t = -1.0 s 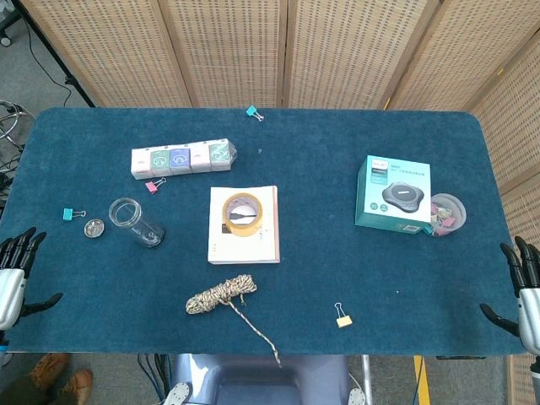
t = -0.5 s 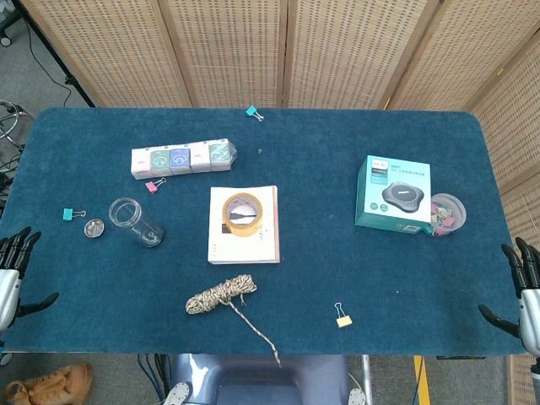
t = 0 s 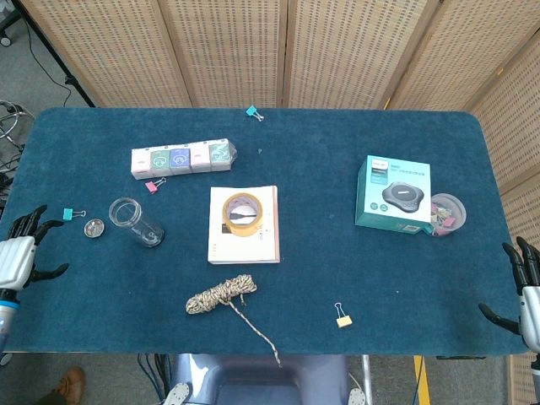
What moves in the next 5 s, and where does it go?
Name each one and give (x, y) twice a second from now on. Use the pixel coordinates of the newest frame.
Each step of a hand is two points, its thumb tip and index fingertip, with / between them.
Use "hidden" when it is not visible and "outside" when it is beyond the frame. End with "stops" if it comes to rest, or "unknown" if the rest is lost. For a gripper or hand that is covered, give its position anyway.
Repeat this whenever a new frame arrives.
small round metal strainer: (94, 228) (94, 228) (94, 228) (94, 228) (94, 228) (92, 227) (88, 217) (96, 208) (120, 205) (122, 209) (124, 211)
left robot hand: (67, 265)/(62, 224) (75, 236)/(75, 214) (83, 234)/(83, 218) (88, 230)/(89, 222) (89, 228)/(91, 224) (89, 228)/(89, 224) (83, 217)/(84, 213) (94, 207)/(97, 202) (116, 203)/(118, 199) (116, 207)/(119, 203) (116, 211)/(119, 200)

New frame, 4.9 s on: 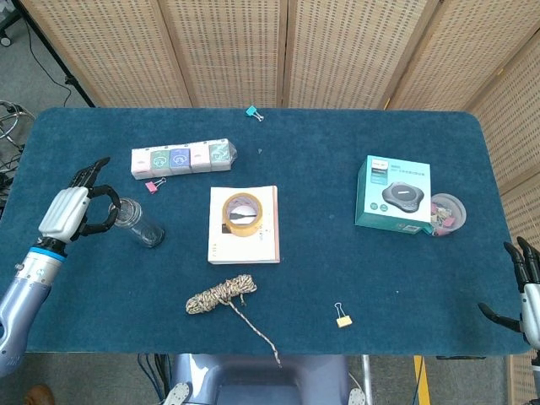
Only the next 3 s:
left robot hand: (116, 210)/(119, 206) (115, 213)/(120, 175) (95, 213)/(93, 166) (82, 246)/(84, 201) (106, 251)/(116, 211) (124, 251)/(135, 217) (126, 251)/(135, 217)

